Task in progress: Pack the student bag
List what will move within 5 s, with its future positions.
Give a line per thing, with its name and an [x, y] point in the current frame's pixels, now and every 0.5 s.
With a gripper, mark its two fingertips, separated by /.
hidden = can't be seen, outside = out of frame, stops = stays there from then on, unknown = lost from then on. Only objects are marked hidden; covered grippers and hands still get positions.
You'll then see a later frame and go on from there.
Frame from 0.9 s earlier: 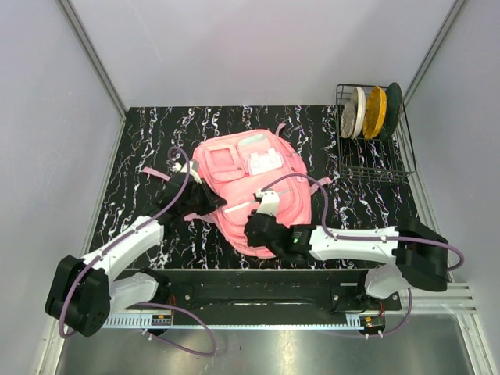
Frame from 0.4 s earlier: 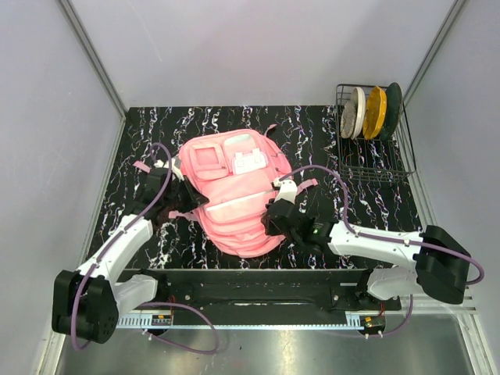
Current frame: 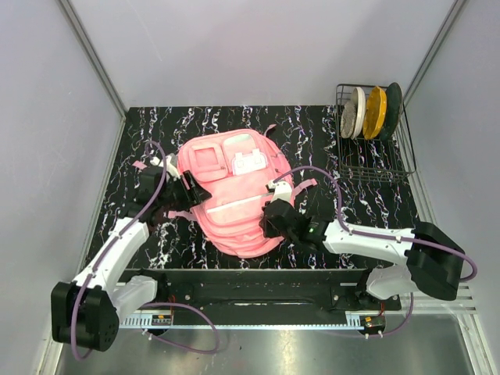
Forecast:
pink backpack: [237, 191] [237, 191] [238, 191] [241, 191] [242, 190] [241, 189] [241, 189] [240, 188] [245, 190] [249, 191] [248, 191]
robot's left gripper: [198, 199]/[210, 195] [187, 205]/[207, 198] [203, 227]/[222, 218] [212, 226]/[218, 223] [202, 208]/[204, 207] [198, 204]/[199, 204] [196, 203]/[198, 203] [197, 203]/[198, 203] [205, 208]/[208, 208] [203, 202]/[222, 204] [204, 209]/[225, 208]
robot's right gripper: [262, 223]/[262, 223] [262, 223]/[262, 223] [262, 221]/[262, 221] [264, 220]/[264, 220] [260, 222]/[260, 222] [263, 222]/[263, 222] [273, 213]/[273, 213] [273, 208]/[273, 208] [278, 202]/[296, 203] [291, 188]/[313, 194] [273, 201]/[294, 207]

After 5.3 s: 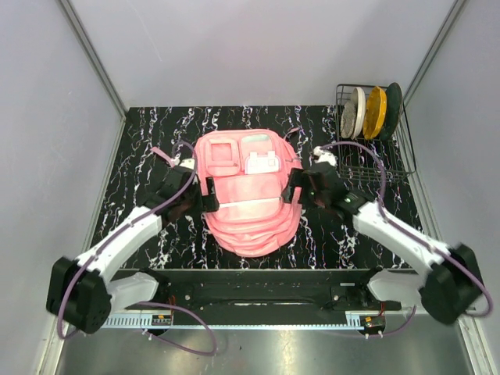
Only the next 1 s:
robot's left gripper: [192, 207]/[217, 204] [155, 190]/[180, 179] [156, 197]/[180, 185]
robot's right gripper: [284, 194]/[308, 197] [320, 189]/[345, 198] [331, 191]/[356, 198]

